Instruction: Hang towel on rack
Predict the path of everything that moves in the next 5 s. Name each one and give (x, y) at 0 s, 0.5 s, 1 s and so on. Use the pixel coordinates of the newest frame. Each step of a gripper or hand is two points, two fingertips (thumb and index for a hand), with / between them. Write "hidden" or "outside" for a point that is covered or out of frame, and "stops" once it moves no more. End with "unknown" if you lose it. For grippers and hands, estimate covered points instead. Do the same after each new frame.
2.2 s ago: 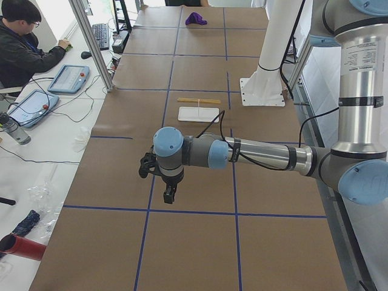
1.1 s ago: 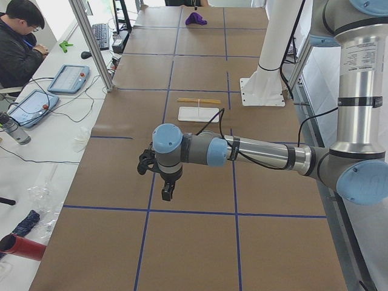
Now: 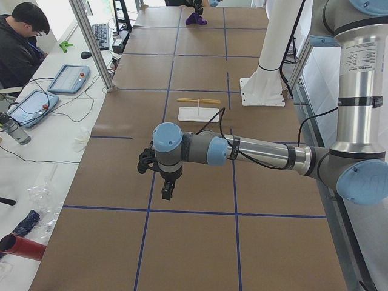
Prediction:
purple towel: (196, 19) (186, 20) (176, 21) (169, 29) (167, 43) (174, 54) (180, 62) (182, 64) (183, 65) (182, 72) (181, 80)
robot's left gripper: (170, 196)/(176, 175) (169, 195)/(176, 174) (160, 185)/(169, 166) (136, 157)/(148, 139) (146, 126)/(154, 109) (164, 93)/(160, 77) (172, 75)/(163, 62) (178, 70)/(168, 60) (180, 68)/(175, 62) (177, 65)/(177, 64) (176, 64)/(176, 64)
robot's right gripper: (199, 17)/(196, 14) (194, 15)/(193, 15) (179, 12)/(178, 12) (170, 25)/(169, 24) (169, 38)/(168, 38) (175, 48)/(175, 47) (183, 54)/(182, 54) (186, 55)/(185, 54) (187, 54)/(186, 54) (187, 54)/(186, 54) (191, 55)/(185, 52)

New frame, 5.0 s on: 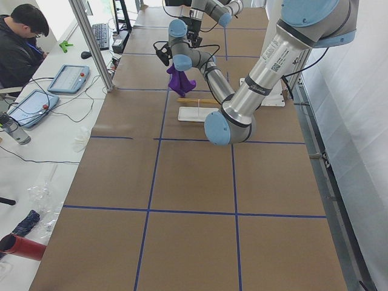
purple towel: (181, 81) (183, 90) (186, 98) hidden hidden hidden hidden hidden (188, 105) stops
human hand on the left: outside outside (27, 42)/(33, 40) (24, 41)/(29, 39) (19, 39)/(24, 38) (14, 37)/(19, 37) (12, 36)/(17, 36) stops
human hand on the right: (44, 53)/(47, 55) (41, 47)/(42, 46) (38, 42)/(37, 38) outside outside outside outside outside outside outside outside
robot's left gripper: (176, 65)/(176, 65) (179, 71)/(179, 71) (186, 88)/(185, 88) (187, 108)/(187, 108) (184, 117)/(183, 115) (183, 128)/(181, 116) (173, 150)/(178, 135) (168, 184)/(178, 167) (171, 214)/(180, 194) (175, 219)/(183, 198) (174, 216)/(181, 195)
robot's right gripper: (191, 54)/(185, 52) (189, 50)/(181, 45) (183, 45)/(176, 39) (179, 38)/(171, 32) (178, 35)/(171, 30) (179, 30)/(173, 25) (185, 16)/(182, 11) (196, 7)/(194, 2) (199, 5)/(197, 0) stops

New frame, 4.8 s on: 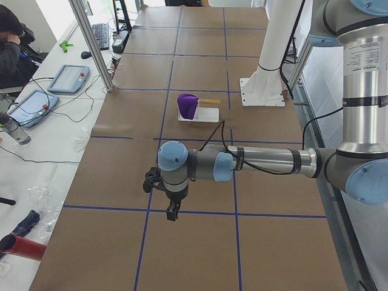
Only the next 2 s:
robot's left gripper: (175, 217)/(183, 196) (172, 214)/(180, 193) (169, 209)/(178, 188) stops

